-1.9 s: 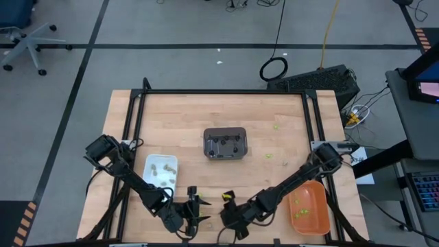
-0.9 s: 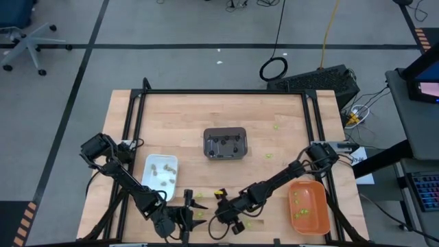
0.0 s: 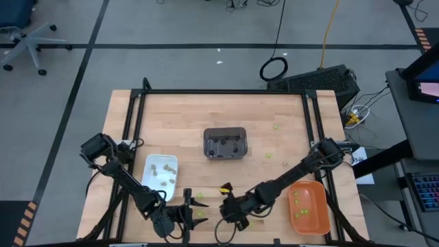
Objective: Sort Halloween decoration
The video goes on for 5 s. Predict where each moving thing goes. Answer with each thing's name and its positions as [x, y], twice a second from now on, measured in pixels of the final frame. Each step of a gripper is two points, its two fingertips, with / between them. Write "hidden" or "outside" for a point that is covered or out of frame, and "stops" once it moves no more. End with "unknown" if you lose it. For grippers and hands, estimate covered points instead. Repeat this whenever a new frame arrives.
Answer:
robot's left gripper: [209, 207]/[209, 219] [218, 201]/[219, 213] [224, 200]/[224, 211] [225, 208]/[225, 211] [225, 209]/[225, 211] [225, 208]/[225, 210] [224, 209]/[224, 212] [225, 209]/[224, 213] [225, 212]/[225, 213] [225, 211]/[225, 212] [220, 203]/[220, 204]
robot's right gripper: [221, 210]/[220, 209] [220, 206]/[220, 205] [220, 206]/[220, 205] [221, 206]/[220, 205] [221, 207]/[220, 204] [222, 205]/[222, 203] [222, 205]/[221, 204] [221, 205]/[221, 204] [221, 205]/[220, 203] [223, 206]/[222, 199] [231, 211]/[230, 202]

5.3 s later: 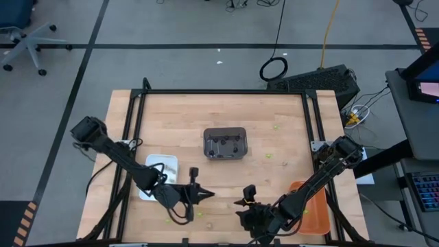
small tan skull decoration: [214, 194] [207, 189] [197, 200] hidden [165, 227] [166, 227] [166, 227] [167, 227] [169, 227] [176, 222] [178, 208]
small green decoration: [168, 220] [168, 220] hidden hidden [167, 232] [167, 232] [167, 232] [168, 232] [170, 232] [174, 232] [174, 232]
robot's left gripper: [215, 194]/[215, 194] [208, 189]/[208, 189] [194, 204]/[194, 204] [169, 229]/[169, 229] [164, 233]/[163, 235] [164, 223]/[162, 231] [166, 222]/[165, 229] [167, 223]/[166, 230] [169, 225]/[168, 227] [175, 221]/[175, 223] [180, 212]/[179, 213]

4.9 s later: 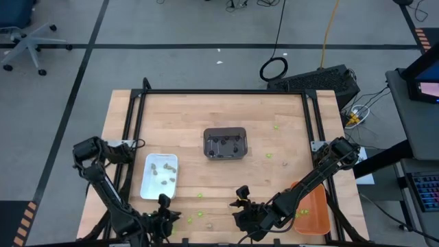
small tan skull decoration: [180, 215] [172, 180] [163, 176] stops
robot's left gripper: [180, 215]/[179, 216] [171, 179]/[172, 180] [159, 169]/[159, 170] [156, 173]/[159, 182] [173, 233]/[170, 241] [173, 230]/[172, 239] [171, 231]/[170, 241] [173, 228]/[173, 232] [182, 221]/[182, 221] [196, 217]/[196, 217] [203, 216]/[203, 216]
robot's right gripper: [232, 213]/[230, 205] [232, 213]/[230, 205] [227, 212]/[226, 204] [227, 211]/[225, 203] [227, 211]/[225, 203] [227, 211]/[225, 203] [227, 211]/[225, 203] [227, 211]/[225, 203] [225, 213]/[223, 204] [214, 221]/[211, 212] [206, 222]/[203, 215]

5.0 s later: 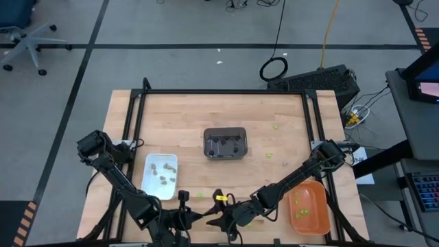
robot's left gripper: [203, 216]/[203, 216] [204, 213]/[204, 213] [200, 203]/[202, 212] [198, 200]/[199, 209] [198, 198]/[199, 207] [205, 193]/[207, 202] stops
robot's right gripper: [206, 222]/[203, 215] [204, 217]/[204, 217] [212, 209]/[212, 209] [214, 210]/[214, 210] [229, 218]/[229, 218] [240, 207]/[240, 207] [250, 197]/[250, 197] [248, 194]/[248, 194] [251, 193]/[251, 193] [272, 192]/[272, 192] [294, 195]/[294, 195]

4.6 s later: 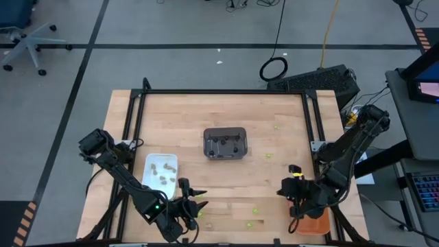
robot's left gripper: [207, 191]/[208, 201] [207, 192]/[208, 202] [207, 192]/[208, 202] [206, 195]/[208, 205] [222, 199]/[222, 209] [229, 201]/[227, 210] [232, 201]/[230, 210] [232, 203]/[229, 212] [230, 202]/[227, 211] [233, 206]/[230, 214] [232, 207]/[231, 212]
robot's right gripper: [277, 194]/[277, 194] [297, 195]/[297, 195] [305, 196]/[306, 193] [291, 200]/[292, 195] [269, 205]/[269, 200] [262, 202]/[262, 196] stops

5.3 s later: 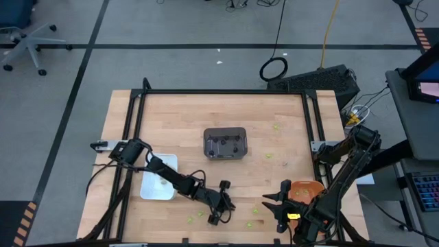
robot's left gripper: [232, 207]/[231, 208] [229, 205]/[229, 206] [228, 203]/[227, 204] [218, 197]/[218, 200] [222, 195]/[221, 205] [224, 201]/[223, 211] [220, 193]/[220, 203] [218, 191]/[218, 199] [216, 193]/[216, 195] [216, 195]/[216, 197] [212, 195]/[211, 198]

